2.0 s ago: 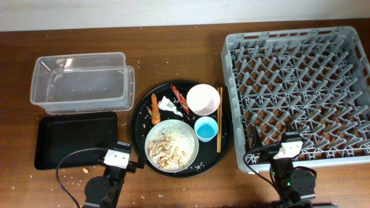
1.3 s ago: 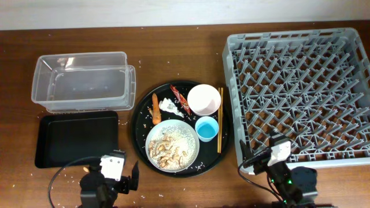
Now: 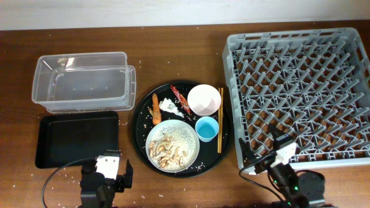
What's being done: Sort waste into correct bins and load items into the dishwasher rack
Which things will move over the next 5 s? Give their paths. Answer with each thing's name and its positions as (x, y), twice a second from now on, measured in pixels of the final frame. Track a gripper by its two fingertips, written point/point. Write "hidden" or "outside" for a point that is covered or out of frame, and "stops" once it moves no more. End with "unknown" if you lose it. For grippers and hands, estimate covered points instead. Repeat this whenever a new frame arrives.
blue cup: (206, 129) (206, 129) (206, 129) (206, 129) (206, 129) (194, 113) (183, 91) (190, 94) (191, 98) (192, 99) (193, 100)
robot's left gripper: (97, 159)/(127, 161) (88, 162)/(119, 161) (104, 125)/(137, 135) (117, 92)/(146, 98) (189, 117)/(205, 125) (189, 112)/(189, 112) (170, 90)/(170, 90) (177, 89)/(177, 89) (178, 96)/(178, 96) (179, 98)/(179, 98) (181, 100)/(181, 100)
robot's right gripper: (241, 138)/(268, 124) (241, 128)/(268, 114) (231, 125)/(253, 112) (227, 97)/(250, 90) (253, 101)/(282, 110) (255, 104)/(284, 114) (218, 107)/(235, 95) (194, 120)/(204, 98) (193, 123)/(202, 95) (194, 122)/(204, 93) (193, 123)/(197, 97)

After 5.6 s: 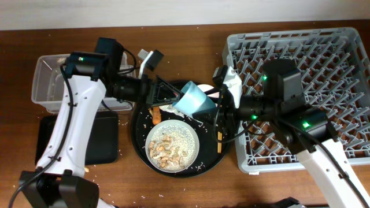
blue cup: (195, 101) (287, 110) (304, 133) hidden hidden hidden hidden hidden (299, 129) (299, 129) hidden
pink bowl: (203, 100) (203, 100) (203, 100) (203, 100) (203, 100) (203, 100) (202, 102) (254, 74) (301, 64) (295, 68) (282, 65)
robot's left gripper: (177, 99)/(183, 96) (167, 99)/(177, 96) (165, 98)/(176, 97) (165, 98)/(176, 97) (156, 91)/(178, 95) (107, 91)/(131, 88) (75, 101)/(114, 96) (76, 112)/(115, 107) stops
robot's right gripper: (195, 113)/(202, 97) (279, 109)/(296, 116) (297, 128)/(312, 142) (295, 108)/(315, 128) (245, 93)/(264, 94) (212, 101)/(223, 101) (218, 103)/(218, 103) (271, 62)/(272, 62) (321, 69)/(321, 69) (285, 73)/(290, 72) (294, 72)/(294, 72)

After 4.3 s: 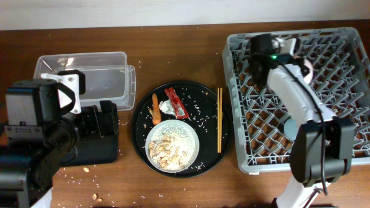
pink bowl: (301, 70) (285, 65) (277, 65) (275, 65) (274, 66) (280, 65) (316, 59) (321, 60) (329, 64) stops
robot's right gripper: (306, 71)/(306, 71) (291, 70)/(291, 70) (290, 78)/(297, 79) (292, 75)/(303, 83) (292, 67)/(302, 76) (282, 77)/(283, 77) (350, 65)/(350, 65) (323, 62)/(323, 62) (324, 64)/(324, 64) (314, 67)/(323, 70) (340, 79)/(348, 90)

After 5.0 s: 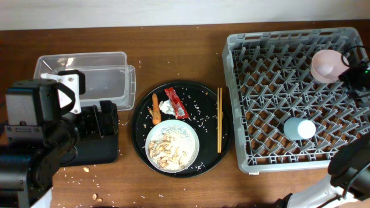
pink bowl: (330, 66) (328, 69) (335, 55) (314, 55) (301, 62) (301, 67) (288, 67) (278, 74) (273, 76) stops
wooden chopstick: (221, 120) (221, 120) (221, 120) (221, 120) (221, 120) (221, 120) (221, 120) (221, 120) (221, 120) (222, 120) (219, 95)
robot's right gripper: (340, 79)/(348, 90) (335, 83)/(336, 84) (356, 75)/(356, 76) (323, 52)/(323, 52) (303, 64)/(303, 64) (312, 66)/(312, 66) (290, 66)/(291, 66) (244, 77)/(260, 73) (215, 113)/(223, 112) (214, 126)/(218, 125) (210, 119)/(211, 119)

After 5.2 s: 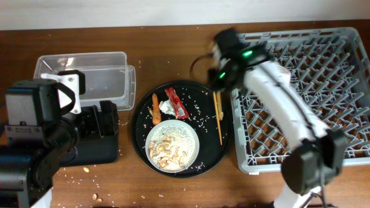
wooden chopstick: (218, 83) (242, 84) (243, 93) (244, 99) stops
wooden chopstick: (217, 113) (217, 113) (217, 113) (216, 112) (224, 97) (243, 83) (245, 100) stops
robot's right gripper: (217, 85)/(217, 85) (237, 90)/(245, 89) (209, 104)/(219, 101) (215, 113)/(216, 113) (216, 90)/(216, 90) (243, 80)/(246, 80) (227, 84)/(255, 78) (262, 110)/(300, 99) (250, 127)/(281, 120) (250, 130)/(279, 124) (250, 130)/(279, 124)

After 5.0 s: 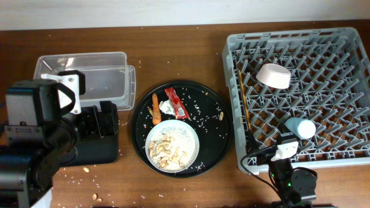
crumpled white tissue: (169, 107) (169, 107) (169, 107) (168, 109) (137, 100) (103, 96) (90, 94) stops
red wrapper: (176, 103) (176, 103) (176, 103) (177, 104) (173, 103) (171, 103) (170, 103) (164, 96) (137, 70) (120, 76) (103, 81)
robot's left gripper: (76, 113)/(115, 108) (123, 87)/(155, 86) (155, 101)/(172, 102) (162, 107)/(162, 107) (107, 66)/(107, 66) (117, 74)/(136, 71) (168, 101)/(180, 104) (174, 107)/(174, 107) (119, 65)/(119, 65) (126, 87)/(138, 84) (151, 109)/(168, 109)

